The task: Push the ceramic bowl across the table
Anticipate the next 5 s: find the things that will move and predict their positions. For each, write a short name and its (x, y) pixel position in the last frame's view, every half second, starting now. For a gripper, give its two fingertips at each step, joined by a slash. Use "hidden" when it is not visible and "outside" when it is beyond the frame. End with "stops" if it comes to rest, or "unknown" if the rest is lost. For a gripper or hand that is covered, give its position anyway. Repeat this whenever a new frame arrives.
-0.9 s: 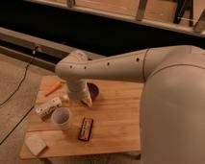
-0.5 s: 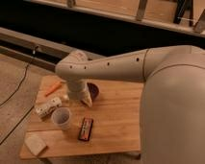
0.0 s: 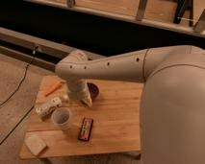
robot's right gripper: (71, 108)/(91, 106) (71, 108)/(91, 106) (71, 108)/(91, 106) (71, 108)/(91, 106) (71, 108)/(91, 106) (74, 111)/(94, 108) (76, 114)/(94, 110) (78, 115)/(96, 111) (79, 113)/(96, 110) (80, 113)/(97, 109) (79, 109)/(95, 106)

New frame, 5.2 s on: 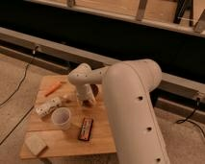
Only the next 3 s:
dark purple ceramic bowl: (87, 93) (83, 88) (78, 82) (71, 74) hidden hidden hidden
robot's right gripper: (79, 108)/(95, 105) (77, 102)/(92, 98) (72, 94)/(86, 90) (63, 81)/(76, 76) (56, 59)/(70, 55) (61, 50)/(77, 48) (63, 67)/(81, 63)

